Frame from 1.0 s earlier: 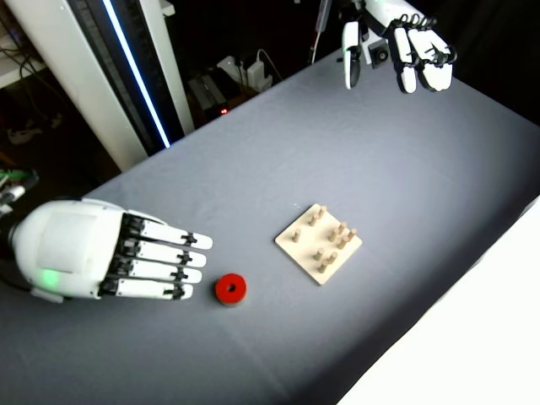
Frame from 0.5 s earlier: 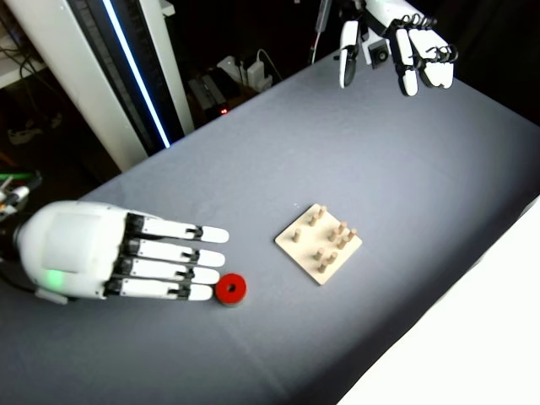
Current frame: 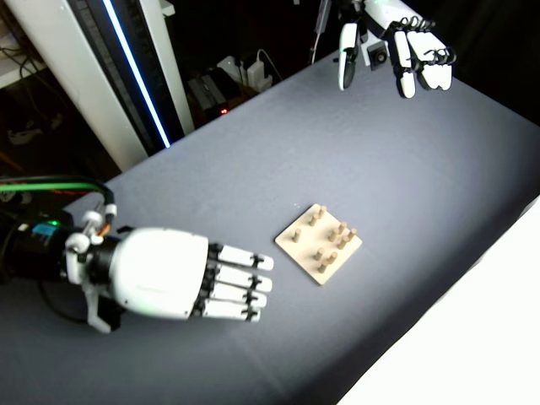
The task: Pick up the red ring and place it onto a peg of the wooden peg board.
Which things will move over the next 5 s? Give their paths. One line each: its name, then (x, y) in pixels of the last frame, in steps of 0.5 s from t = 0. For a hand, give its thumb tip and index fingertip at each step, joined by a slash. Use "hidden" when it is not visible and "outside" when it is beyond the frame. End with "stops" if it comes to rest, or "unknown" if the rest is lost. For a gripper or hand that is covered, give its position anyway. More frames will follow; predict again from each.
left robot hand: (211, 259)/(272, 264) (221, 273)/(268, 276) (222, 281)/(256, 285) (232, 275)/(258, 280) (257, 250)/(282, 251) (282, 225)/(306, 222) (290, 228)/(315, 224) (291, 228)/(316, 224) (292, 226)/(318, 221) (293, 226)/(321, 222) (293, 226)/(330, 219)
right robot hand: (343, 89)/(408, 96) (343, 89)/(408, 98) (342, 87)/(405, 98) (343, 86)/(408, 95) (350, 87)/(419, 87) (356, 87)/(430, 78) (357, 86)/(431, 78) (356, 87)/(429, 79) stops

